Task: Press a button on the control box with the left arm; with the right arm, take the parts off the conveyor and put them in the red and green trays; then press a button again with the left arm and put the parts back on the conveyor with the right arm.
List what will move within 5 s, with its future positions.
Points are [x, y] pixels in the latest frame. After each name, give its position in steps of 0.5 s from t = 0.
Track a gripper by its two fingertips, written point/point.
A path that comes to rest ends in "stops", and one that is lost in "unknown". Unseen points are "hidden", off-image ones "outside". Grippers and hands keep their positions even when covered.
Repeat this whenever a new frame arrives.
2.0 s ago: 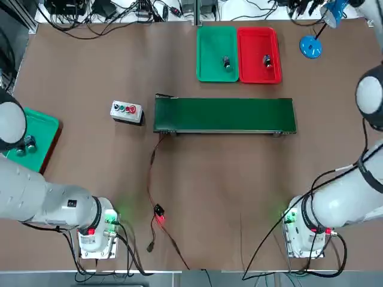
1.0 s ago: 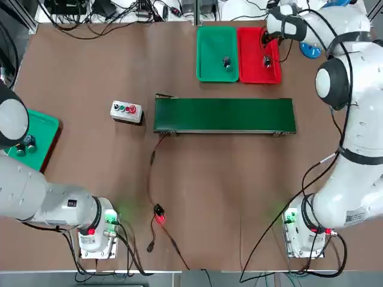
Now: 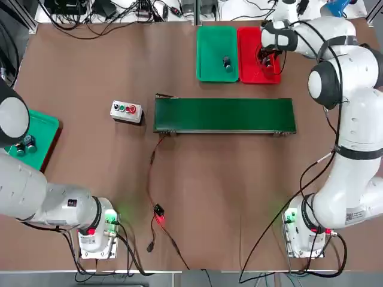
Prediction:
red push-button switch: [267, 62] [267, 62] [269, 61] [277, 61] [280, 72] [283, 82] [282, 95] [278, 101] [275, 104] [272, 106] [271, 108]
right gripper: [260, 62]/[275, 60] [262, 62]/[272, 60] [266, 62]/[272, 61] [273, 62]/[280, 61] [276, 73]/[283, 71] [279, 83]/[286, 81] [278, 96]/[285, 94] [274, 102]/[281, 100] [271, 105]/[278, 103] [267, 107]/[275, 105] [266, 101]/[277, 99]

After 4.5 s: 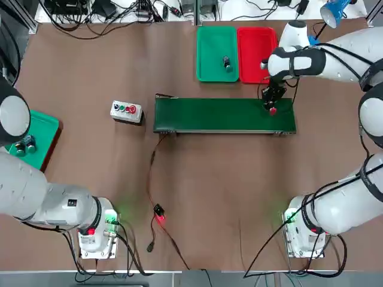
right gripper: [267, 107]/[275, 105] [266, 101]/[277, 99] [265, 96]/[279, 93] [263, 74]/[280, 71] [246, 51]/[262, 51] [228, 51]/[243, 50] [221, 52]/[236, 52] [220, 55]/[235, 54] [221, 61]/[235, 60] [222, 63]/[234, 62] [223, 63]/[232, 62]

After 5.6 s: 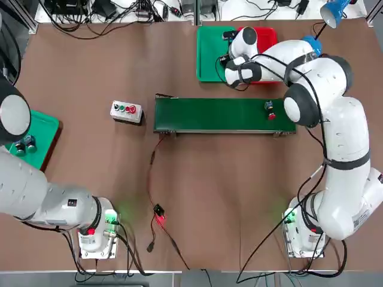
green push-button switch: hidden hidden [234, 63] [238, 62] [238, 71] [238, 80] [229, 89] [215, 94] [207, 95] [201, 100] [197, 110]
right gripper: [224, 64]/[231, 63] [224, 64]/[231, 63] [230, 64]/[237, 62] [234, 62]/[242, 60] [234, 71]/[241, 69] [234, 81]/[241, 78] [226, 90]/[233, 87] [211, 95]/[218, 93] [203, 95]/[210, 93] [197, 100]/[205, 99] [193, 109]/[201, 108]

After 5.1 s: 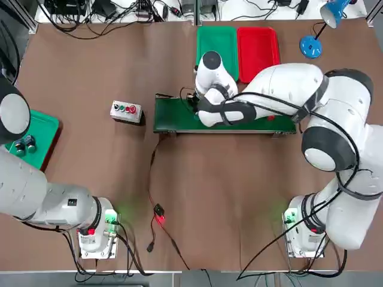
right gripper: [193, 111]/[200, 110] [192, 111]/[200, 110] [191, 110]/[201, 110] [190, 106]/[202, 106] [190, 101]/[203, 101] [193, 92]/[208, 92] [214, 65]/[229, 65] [245, 25]/[264, 27] [297, 13]/[315, 11] outside outside

